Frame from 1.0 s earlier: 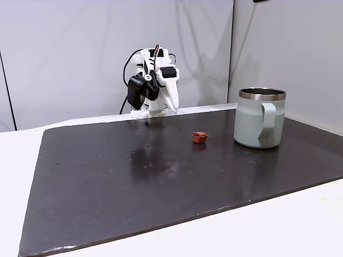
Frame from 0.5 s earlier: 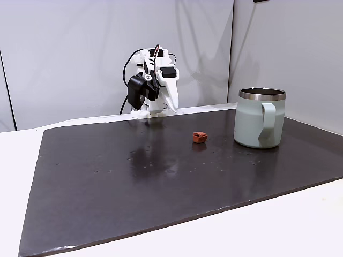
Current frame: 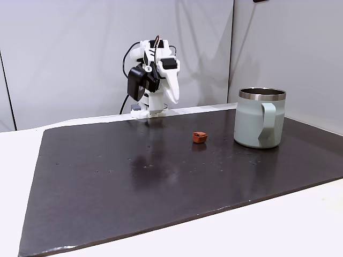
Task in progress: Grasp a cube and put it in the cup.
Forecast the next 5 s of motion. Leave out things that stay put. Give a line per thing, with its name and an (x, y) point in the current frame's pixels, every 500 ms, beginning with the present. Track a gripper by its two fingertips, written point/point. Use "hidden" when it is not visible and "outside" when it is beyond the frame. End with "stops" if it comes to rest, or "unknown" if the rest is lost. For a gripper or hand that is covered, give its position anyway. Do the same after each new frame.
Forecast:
small red-orange cube: (200, 138) (200, 138) (200, 138) (200, 138) (200, 138) (200, 138) (200, 138) (200, 138) (199, 138) (198, 138) (199, 125)
gripper: (175, 104)/(175, 104) (190, 94)/(190, 94) (196, 105)/(196, 105) (198, 110)/(203, 112) (194, 119)/(203, 124) (192, 130)/(200, 138) (192, 136)/(200, 145) (193, 140)/(201, 149) (195, 141)/(200, 147) (193, 142)/(195, 144) (195, 129)/(196, 131)

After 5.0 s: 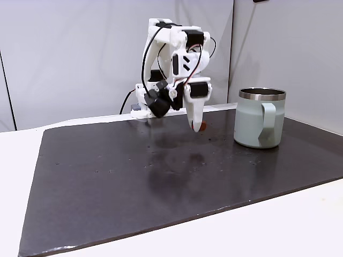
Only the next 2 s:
small red-orange cube: (199, 125) (202, 75) (215, 64) (240, 69) (256, 81)
gripper: (195, 129)/(196, 131) (197, 80)/(199, 79) (211, 67)/(213, 65) (243, 76)/(247, 74) (254, 81)/(258, 79)

